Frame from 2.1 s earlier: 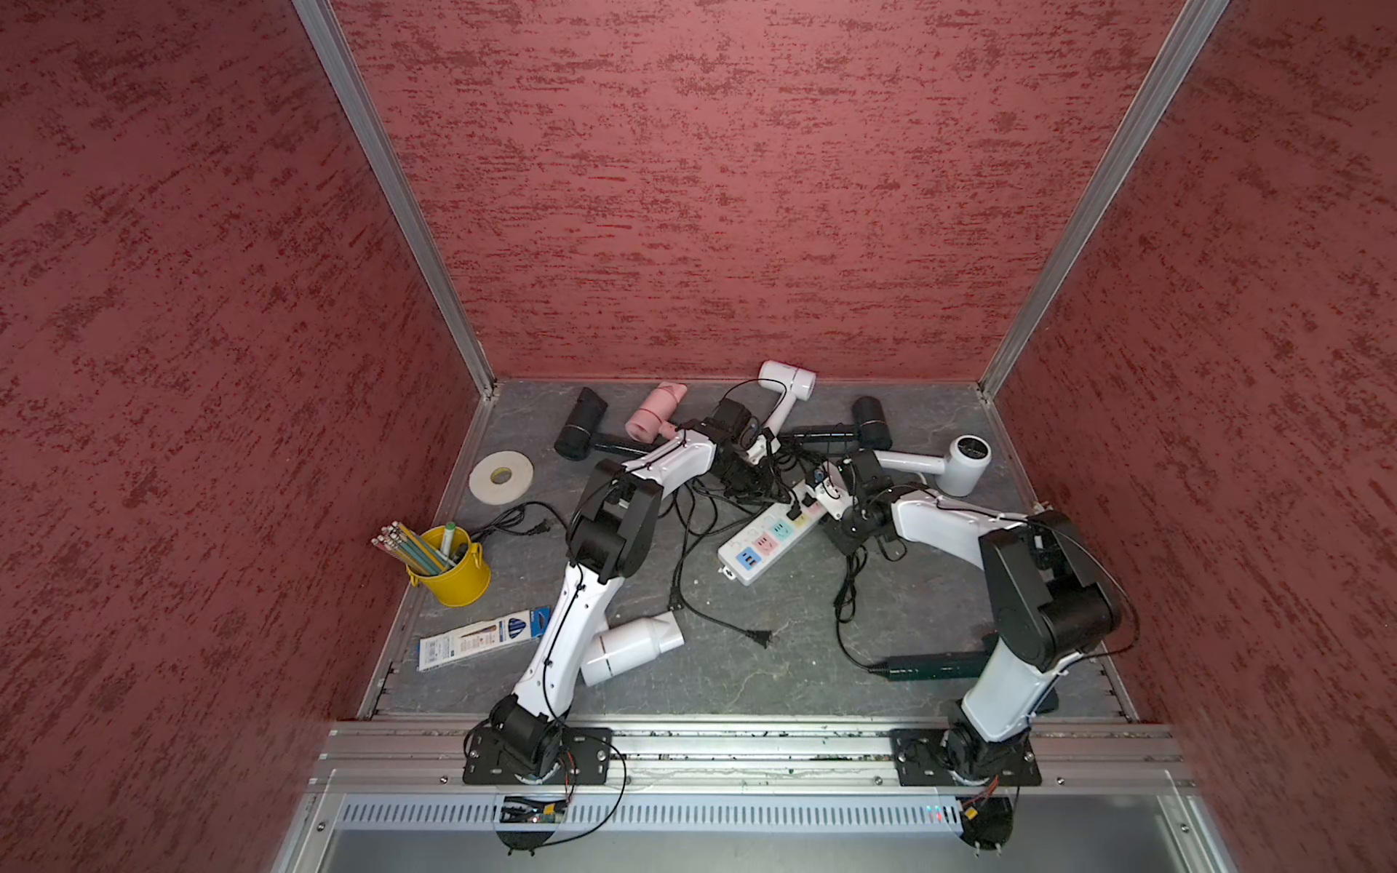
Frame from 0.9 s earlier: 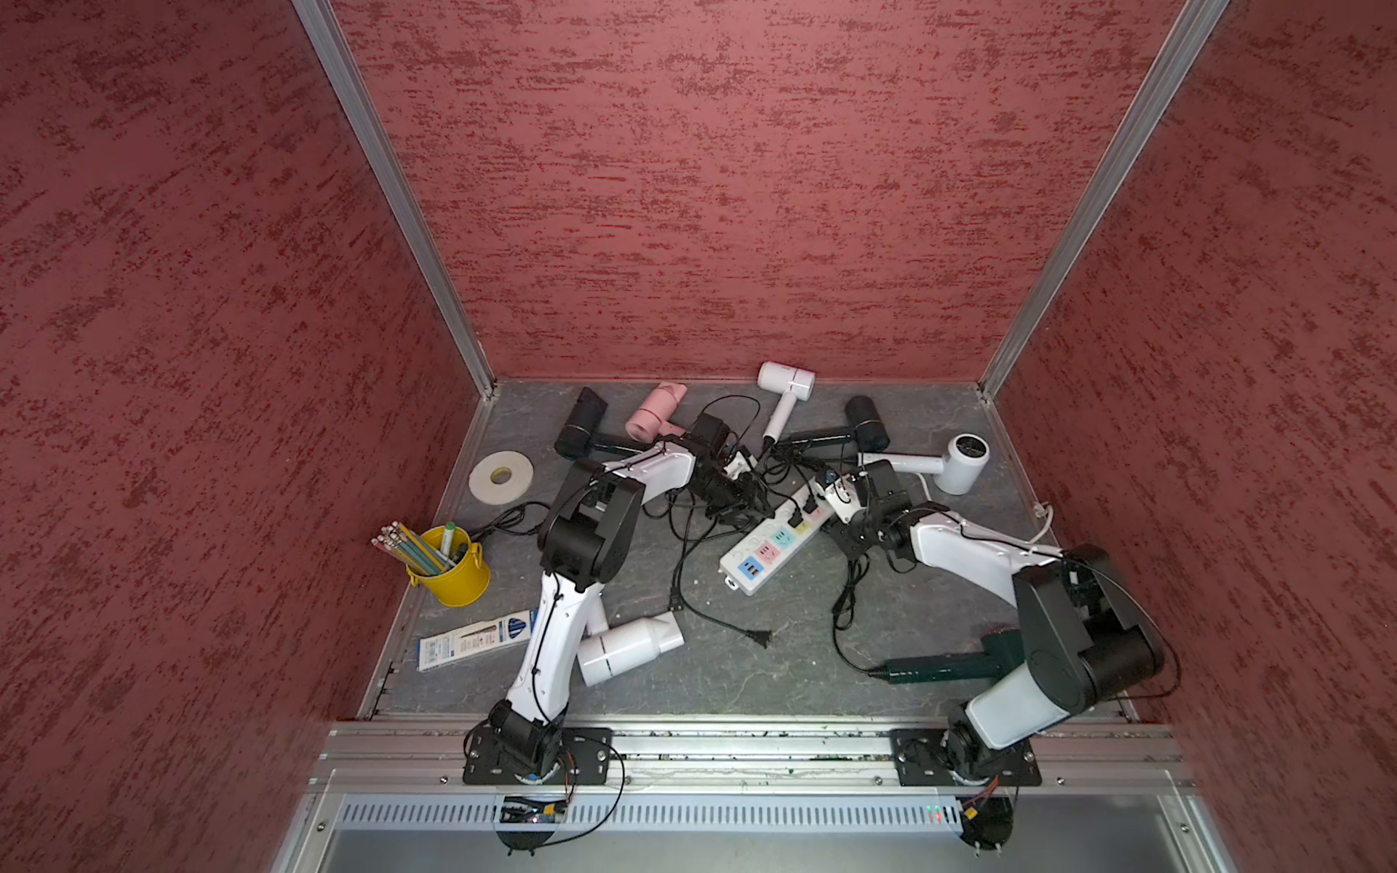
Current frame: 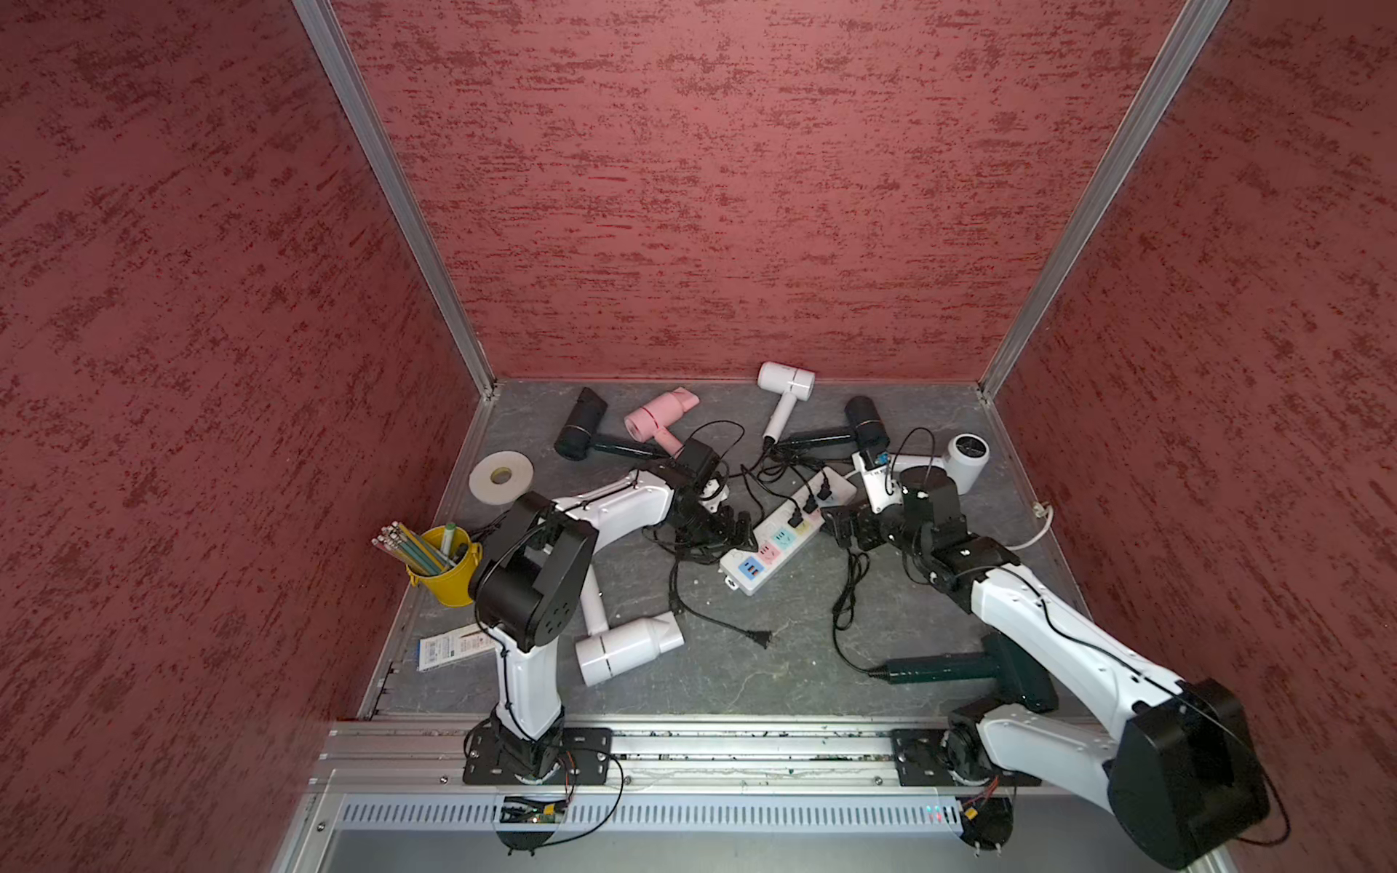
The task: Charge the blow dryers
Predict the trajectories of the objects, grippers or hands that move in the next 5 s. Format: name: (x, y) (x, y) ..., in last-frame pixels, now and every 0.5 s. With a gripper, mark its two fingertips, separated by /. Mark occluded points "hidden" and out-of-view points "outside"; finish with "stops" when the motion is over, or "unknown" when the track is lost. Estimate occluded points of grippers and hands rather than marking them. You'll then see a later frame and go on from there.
large black plug: (760, 637) (760, 637) (760, 637) (760, 637) (760, 637) (760, 634) (779, 620) (799, 603) stops
robot's left gripper: (712, 558)/(756, 550) (699, 544)/(746, 540) (656, 541)/(704, 537) (635, 549)/(682, 537) (632, 556)/(678, 537) (630, 558)/(673, 538) (635, 559)/(678, 538) (665, 564)/(710, 551) (740, 580)/(772, 581) (760, 582)/(786, 583) (734, 566)/(760, 564)
robot's right gripper: (822, 510)/(870, 491) (831, 486)/(876, 490) (832, 509)/(872, 512) (795, 554)/(829, 550) (742, 609)/(771, 592) (737, 632)/(754, 619) (776, 610)/(795, 602) (791, 585)/(825, 580) (799, 562)/(852, 571) (810, 562)/(861, 577) (802, 570)/(847, 585)

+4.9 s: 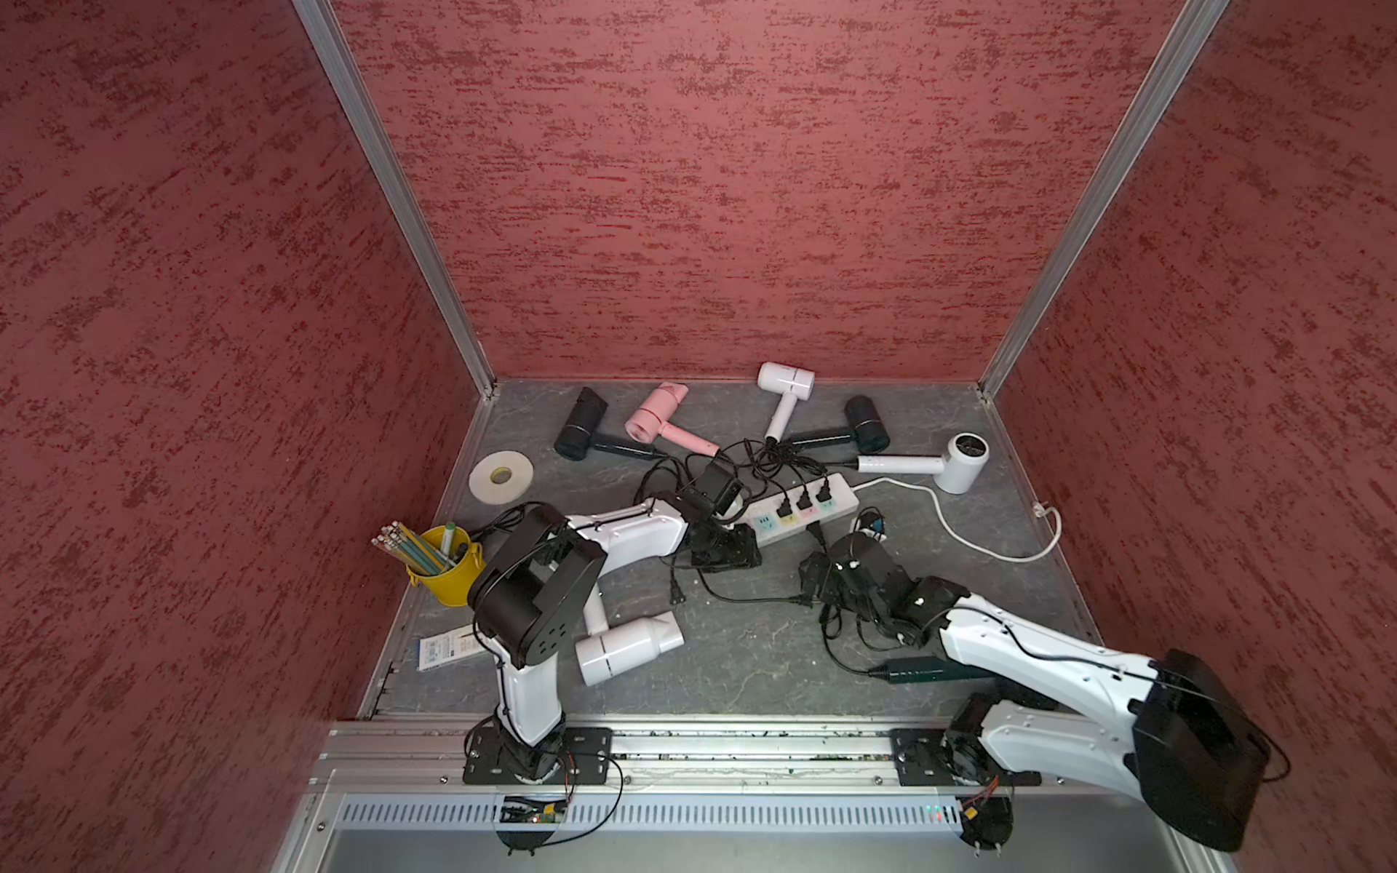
large black plug: (808, 598) (792, 596) hidden hidden hidden hidden hidden hidden (790, 572) hidden hidden
robot's left gripper: (736, 565)/(761, 563) (730, 554)/(756, 550) (698, 553)/(724, 546) stops
robot's right gripper: (803, 567)/(850, 582) (772, 569)/(808, 583) (765, 586)/(789, 600) (772, 587)/(797, 605) (781, 590)/(799, 605) (782, 591)/(784, 592) (787, 580)/(789, 581) (775, 553)/(777, 553) (776, 556)/(799, 553) (771, 552)/(798, 561) (784, 555)/(806, 568)

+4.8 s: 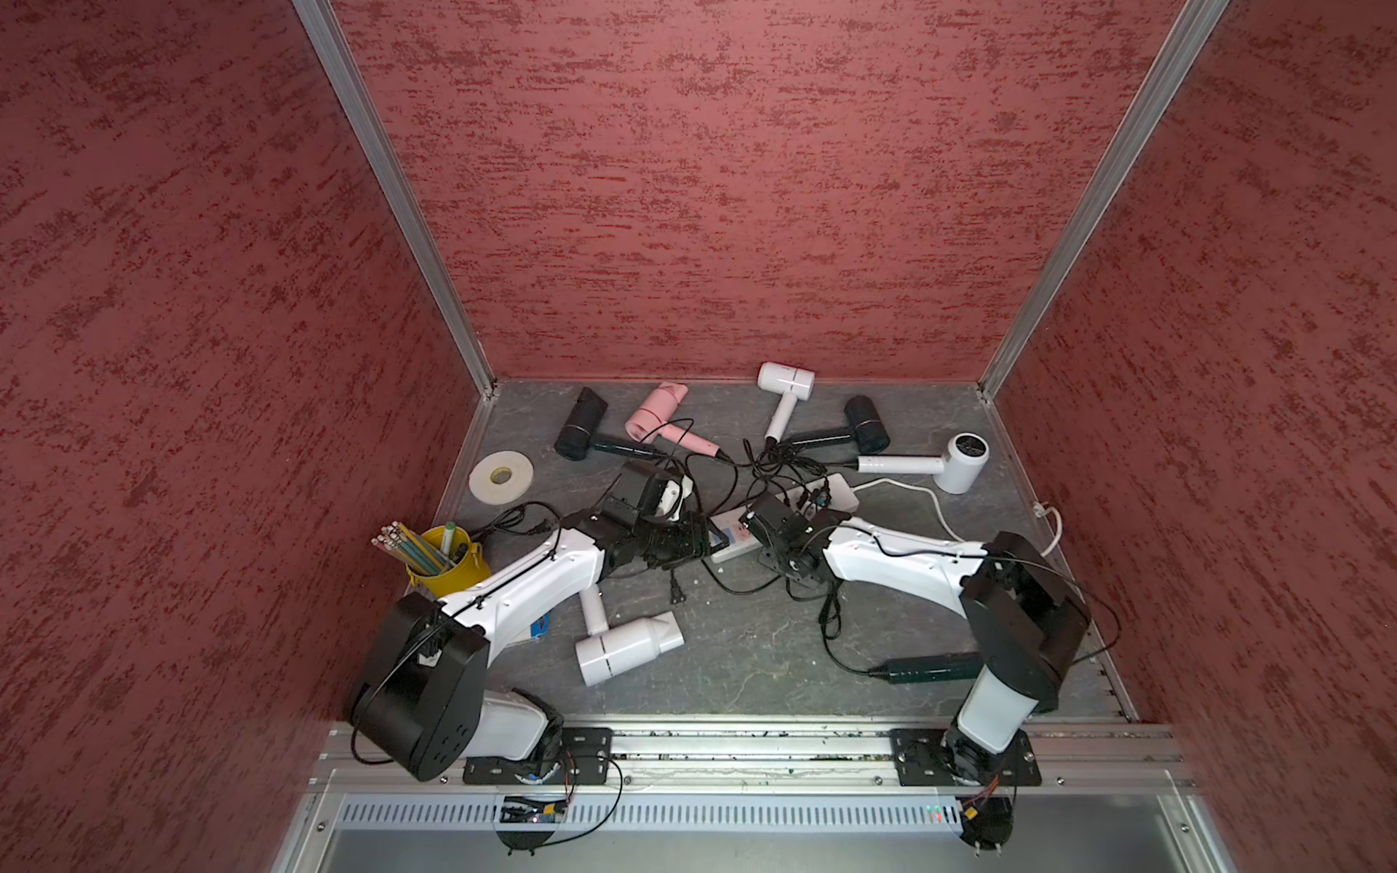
robot's left gripper: (703, 551)/(727, 543) (699, 552)/(723, 544) (698, 550)/(722, 542) (698, 551)/(722, 542) (698, 549)/(722, 541) (714, 555)/(737, 545) (725, 561)/(747, 550) (734, 562)/(748, 554) stops
robot's right gripper: (777, 551)/(799, 563) (792, 551)/(814, 565) (793, 555)/(812, 568) (799, 562)/(801, 563) (776, 579)/(777, 580) (752, 581)/(753, 580) (740, 566)/(742, 565) (739, 577)/(740, 576) stops

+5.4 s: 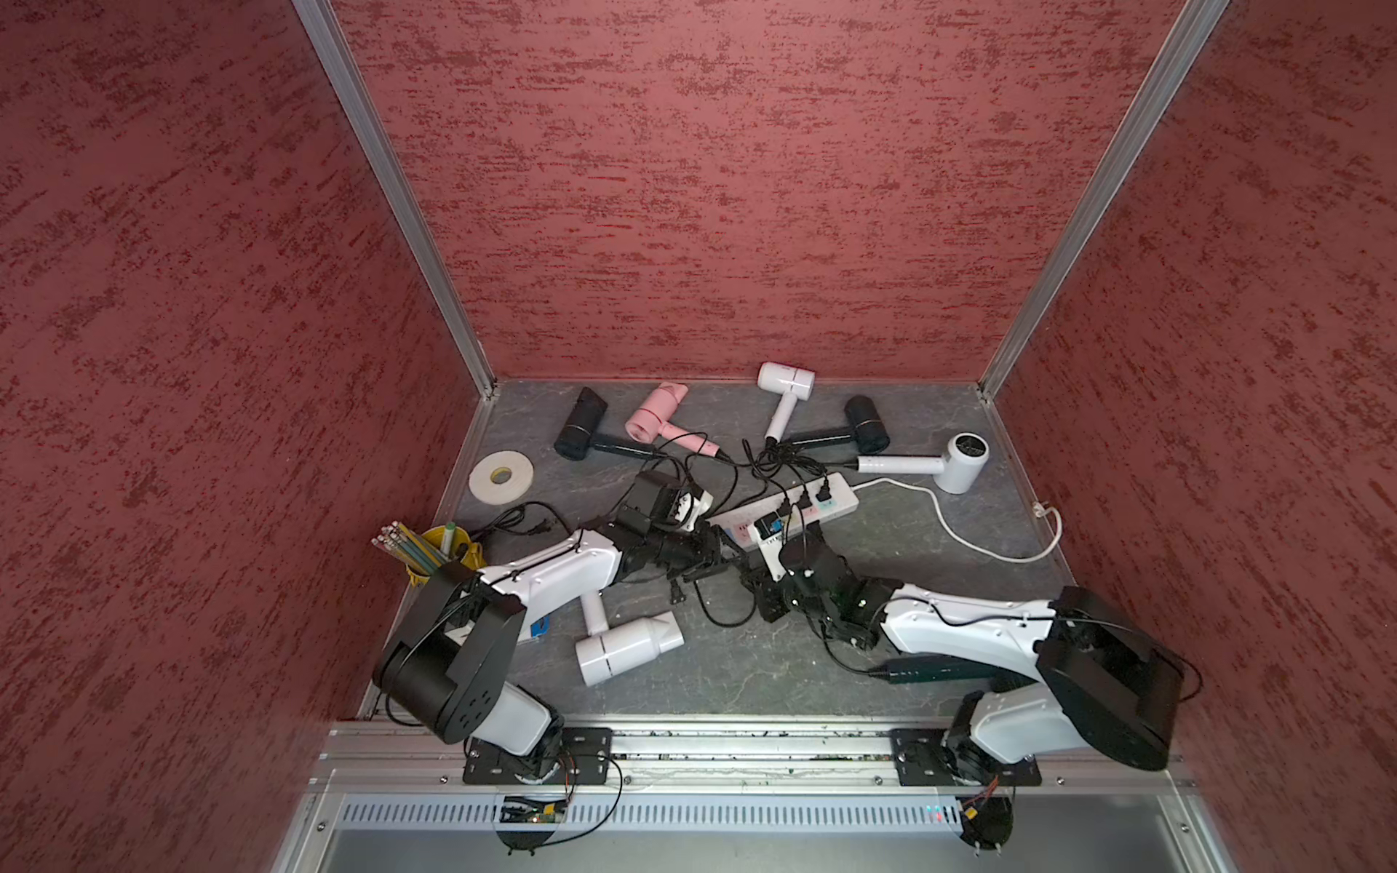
large black plug: (753, 581) (788, 582) (790, 595) (781, 587) (768, 579) stops
robot's left gripper: (727, 566)/(746, 557) (701, 541)/(721, 530) (709, 506)/(730, 496) (717, 493)/(735, 485) (717, 505)/(733, 499) (726, 504)/(742, 498) stops
robot's right gripper: (745, 577)/(749, 574) (784, 567)/(788, 566) (786, 589)/(790, 588) (778, 583)/(781, 582) (763, 577)/(767, 576) stops

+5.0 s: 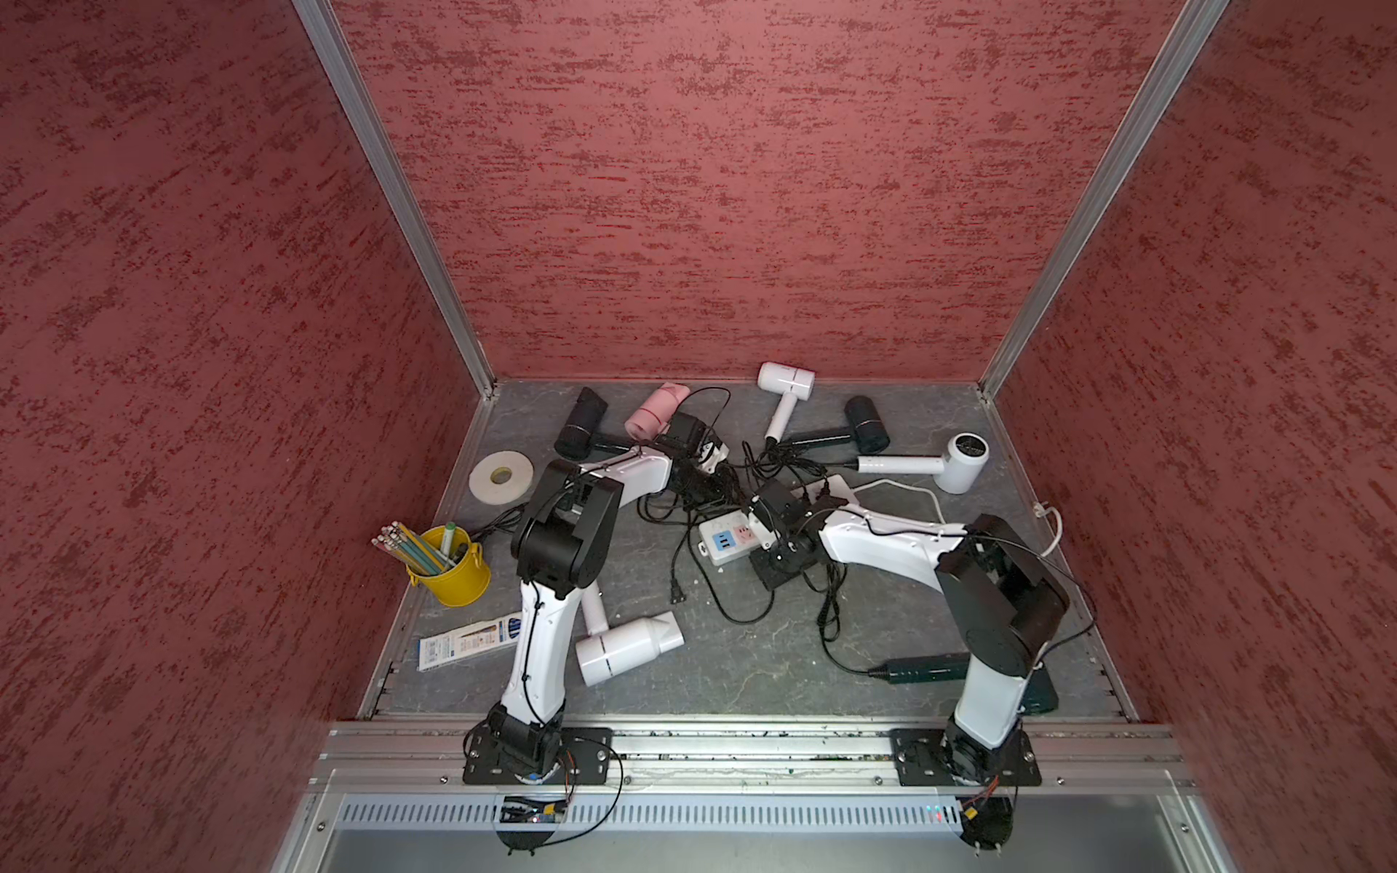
robot's left gripper: (734, 510)/(748, 506) (735, 510)/(749, 506) (736, 510)/(750, 505) (733, 516)/(747, 512) (734, 515)/(747, 512) (734, 515)/(747, 512) (737, 516)/(749, 513) (737, 516)/(749, 513) (725, 521)/(740, 519) (712, 528)/(739, 522) (708, 514)/(746, 509)
robot's right gripper: (765, 572)/(768, 570) (760, 570)/(763, 569) (761, 568)/(764, 567) (763, 571)/(767, 570) (764, 570)/(767, 569) (763, 570)/(766, 569) (760, 568)/(763, 567) (760, 568)/(763, 567) (761, 568)/(774, 565) (755, 537)/(781, 531) (760, 513)/(807, 503)

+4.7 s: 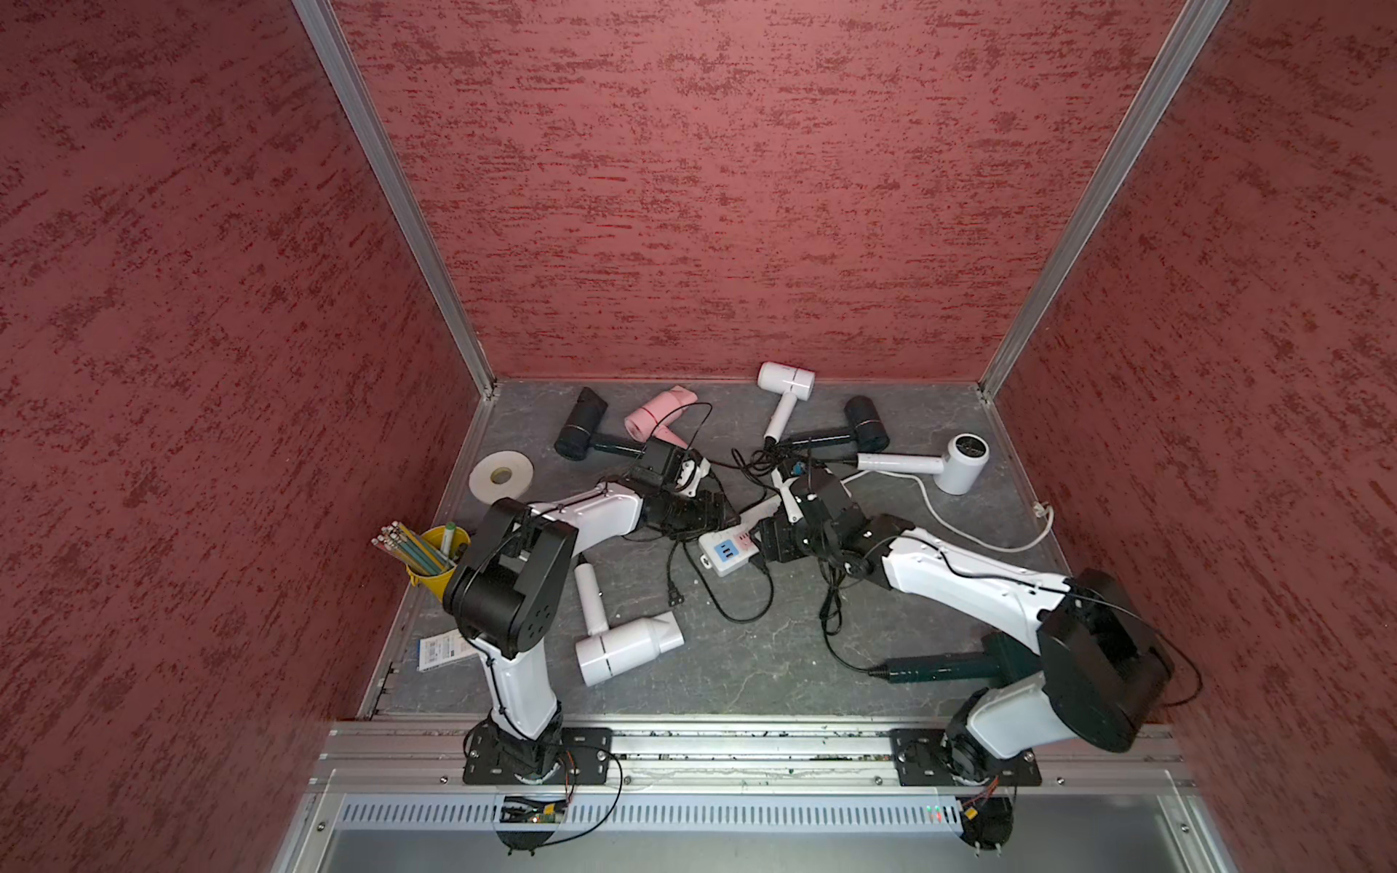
small black plug: (674, 594) (674, 594) (674, 594) (674, 594) (676, 593) (683, 590) (691, 579) (703, 556) (714, 544) hidden hidden
robot's left gripper: (708, 527)/(740, 521) (698, 512)/(740, 510) (648, 542)/(696, 533) (639, 570)/(678, 560) (649, 557)/(676, 553) (666, 548)/(677, 547) (682, 542)/(684, 542) (692, 498)/(694, 498) stops
robot's right gripper: (754, 532)/(790, 524) (784, 504)/(830, 495) (825, 506)/(871, 509) (827, 545)/(872, 549) (842, 529)/(890, 534) (841, 531)/(890, 537) (828, 540)/(875, 538) (780, 526)/(805, 518) (723, 533)/(744, 524) (694, 531)/(708, 524) (700, 526)/(702, 525)

